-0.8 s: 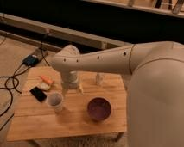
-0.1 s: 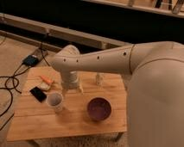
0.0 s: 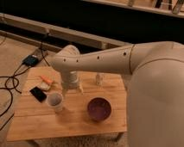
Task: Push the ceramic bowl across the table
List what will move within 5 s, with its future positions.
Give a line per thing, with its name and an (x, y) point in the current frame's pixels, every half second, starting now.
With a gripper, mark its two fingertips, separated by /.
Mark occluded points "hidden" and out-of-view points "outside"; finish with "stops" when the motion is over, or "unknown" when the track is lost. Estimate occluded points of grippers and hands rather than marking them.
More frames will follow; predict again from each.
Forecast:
purple ceramic bowl: (99, 110) (99, 110) (99, 110) (99, 110) (99, 110) (99, 110) (99, 110) (99, 110) (100, 109) (102, 109) (109, 109)
robot's right gripper: (65, 97)/(83, 95) (65, 97)/(83, 95) (65, 97)/(83, 95) (65, 97)/(83, 95) (70, 94)/(87, 92) (73, 96)/(89, 94) (72, 99)/(88, 97) (72, 103)/(87, 102) (72, 107)/(87, 105) (73, 111)/(89, 109) (80, 113)/(96, 111)

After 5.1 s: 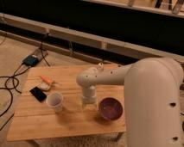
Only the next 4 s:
purple ceramic bowl: (111, 110) (118, 110) (125, 111) (132, 111) (136, 115) (138, 125) (154, 130) stops
robot's right gripper: (82, 113)/(97, 111) (89, 112)/(105, 112) (97, 113)/(113, 114) (104, 113)/(120, 115) (111, 114)/(127, 117) (119, 113)/(136, 118) (115, 105)/(132, 109) (114, 103)/(130, 108) (114, 103)/(130, 108)

